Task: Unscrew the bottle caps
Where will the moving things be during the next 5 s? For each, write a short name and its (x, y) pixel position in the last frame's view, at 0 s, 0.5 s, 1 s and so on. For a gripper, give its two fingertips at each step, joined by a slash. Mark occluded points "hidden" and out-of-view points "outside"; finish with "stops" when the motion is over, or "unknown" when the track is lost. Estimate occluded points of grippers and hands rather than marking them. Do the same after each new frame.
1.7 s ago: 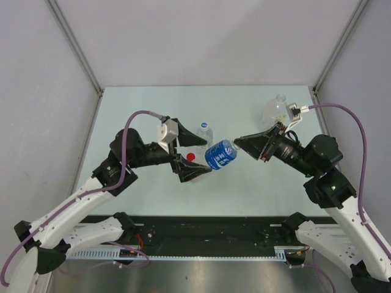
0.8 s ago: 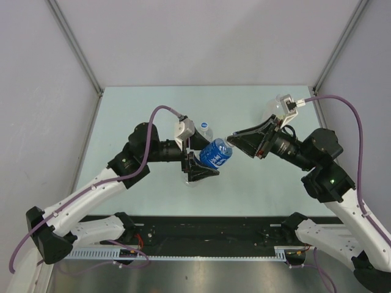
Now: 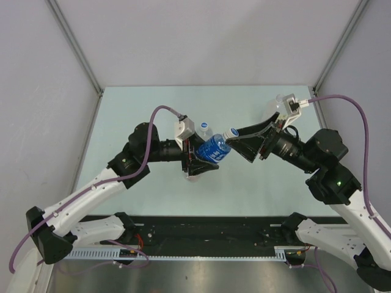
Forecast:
clear bottle with blue label: (208, 155) (209, 151) (209, 147) (209, 146) (209, 150) (209, 163) (209, 179) (210, 188) (209, 186) (209, 174) (209, 155)
white and blue bottle cap: (232, 134) (228, 127) (226, 123) (225, 123) (225, 127) (226, 141) (228, 159) (231, 171) (232, 169) (229, 154) (226, 131)
robot's left gripper: (216, 151)/(218, 165) (211, 141)/(221, 156) (205, 138)/(218, 151) (205, 138)/(219, 151) (205, 139)/(218, 152) (214, 154)/(220, 171) (222, 180)/(216, 197) (220, 189)/(211, 204) (221, 187)/(213, 202) (219, 168)/(216, 185) (210, 144)/(220, 157)
robot's right gripper: (227, 139)/(235, 130) (233, 123)/(244, 120) (228, 120)/(237, 120) (224, 120)/(232, 120) (224, 122)/(229, 121) (225, 140)/(228, 135) (223, 164)/(223, 155) (230, 175)/(228, 166) (232, 175)/(229, 165) (237, 162)/(239, 138) (246, 118)/(256, 114)

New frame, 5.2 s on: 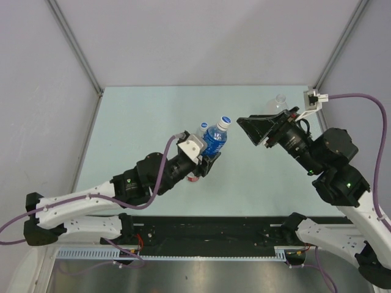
clear bottle with blue label: (209, 147) (211, 147) (212, 147) (212, 148) (210, 165) (209, 181) (210, 189) (211, 186) (211, 173) (215, 158) (217, 149)
white and blue bottle cap: (225, 121) (229, 122) hidden (227, 129) (230, 146) (234, 162) (238, 174) (239, 171) (238, 155) (237, 136) (236, 126)
robot's left gripper: (207, 140)/(220, 152) (207, 141)/(220, 152) (208, 141)/(221, 153) (208, 142)/(221, 153) (215, 157)/(221, 174) (222, 180)/(216, 196) (222, 189)/(213, 203) (223, 189)/(214, 203) (222, 178)/(217, 193) (218, 149)/(226, 164) (212, 143)/(224, 154)
robot's right gripper: (238, 118)/(249, 115) (223, 124)/(236, 121) (223, 122)/(233, 120) (226, 122)/(231, 121) (226, 144)/(229, 137) (227, 167)/(227, 157) (235, 179)/(232, 169) (237, 179)/(234, 169) (241, 176)/(239, 145) (244, 118)/(257, 111) (232, 118)/(247, 117)

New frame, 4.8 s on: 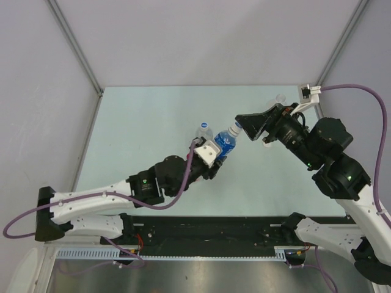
clear bottle with blue label: (218, 150) (216, 149) (214, 147) (213, 147) (211, 158) (209, 180) (210, 191) (210, 188) (210, 184) (211, 178) (211, 174)
white and blue bottle cap: (237, 126) (234, 126) (231, 125) (229, 126) (230, 138) (235, 163) (238, 178) (239, 176) (238, 171) (239, 165) (248, 181)
robot's left gripper: (214, 144)/(226, 156) (209, 140)/(223, 150) (209, 140)/(222, 150) (208, 140)/(222, 150) (214, 149)/(223, 163) (220, 180)/(215, 196) (222, 191)/(213, 205) (221, 187)/(212, 201) (221, 184)/(213, 198) (221, 175)/(216, 190) (221, 172)/(217, 186)
robot's right gripper: (237, 116)/(252, 114) (230, 119)/(246, 118) (227, 120)/(240, 120) (228, 120)/(234, 119) (230, 132)/(234, 128) (231, 169)/(229, 160) (238, 184)/(235, 174) (240, 181)/(236, 171) (239, 178)/(236, 167) (240, 180)/(235, 155) (238, 174)/(234, 149)

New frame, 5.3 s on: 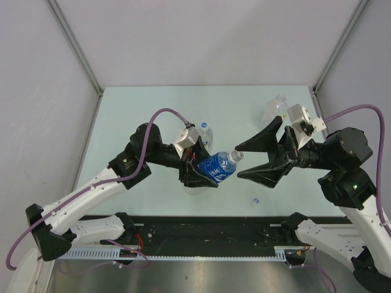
clear bottle with blue label: (211, 172) (209, 159) (201, 152) (194, 145) (190, 141) (191, 142) (198, 150) (201, 153) (203, 155) (228, 144) (255, 135)
white and blue bottle cap: (255, 201) hidden hidden hidden hidden hidden hidden (332, 137) stops
robot's left gripper: (221, 170)/(218, 184) (217, 156)/(218, 170) (205, 148)/(212, 160) (197, 140)/(205, 151) (194, 137)/(203, 147) (194, 138)/(203, 148) (203, 146)/(210, 158) (207, 150)/(213, 162) (209, 151)/(214, 164) (197, 140)/(209, 163) (166, 138)/(182, 161)
robot's right gripper: (236, 170)/(234, 146) (245, 125)/(260, 116) (263, 113)/(282, 114) (264, 110)/(283, 113) (267, 115)/(287, 118) (252, 121)/(269, 123) (231, 125)/(242, 120) (210, 137)/(220, 129) (214, 132)/(218, 130) (231, 129)/(236, 127) (267, 118)/(274, 118)

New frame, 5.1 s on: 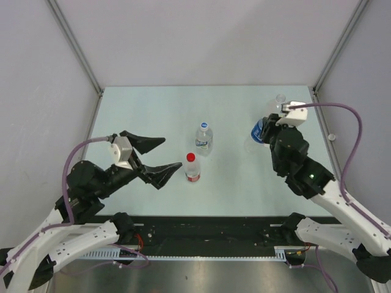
clear bottle with blue label: (257, 135) (246, 124) hidden hidden hidden (244, 123) stops
robot's left gripper: (166, 139)/(182, 162) (170, 146)/(186, 166) (167, 149)/(184, 167) (167, 150)/(184, 167) (168, 150)/(185, 168) (168, 150)/(185, 167) (169, 149)/(186, 167) (164, 147)/(183, 162) (138, 151)/(161, 153) (132, 154)/(155, 154) (133, 155)/(156, 156)
robot's right gripper: (267, 118)/(274, 119) (251, 110)/(258, 110) (249, 108)/(255, 109) (247, 107)/(252, 108) (245, 109)/(253, 110) (244, 109)/(254, 110) (243, 108)/(254, 109) (218, 117)/(233, 114) (183, 153)/(195, 146) (181, 157)/(193, 150) (187, 157)/(191, 154)

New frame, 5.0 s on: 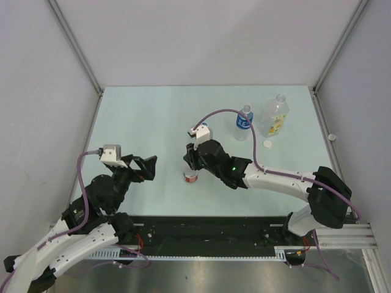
clear bottle with red cap: (191, 170) (197, 166) (203, 162) (203, 165) (201, 166) (198, 160) (195, 154) (195, 151) (195, 150) (193, 153) (189, 159)
robot's left gripper: (133, 155)/(156, 156) (155, 149)/(176, 161) (192, 140)/(204, 164) (203, 149)/(211, 174) (207, 161)/(211, 177) (202, 156)/(208, 170) (193, 148)/(205, 160) (190, 145)/(203, 155) (190, 145)/(203, 156) (189, 145)/(202, 156) (196, 155)/(203, 171)
robot's right gripper: (187, 156)/(191, 154) (198, 145)/(205, 142) (213, 143)/(218, 142) (215, 147)/(218, 145) (211, 149)/(215, 147) (214, 140)/(223, 136) (214, 135)/(223, 134) (206, 134)/(215, 134) (201, 131)/(210, 131) (200, 131)/(205, 131) (203, 147)/(206, 141)

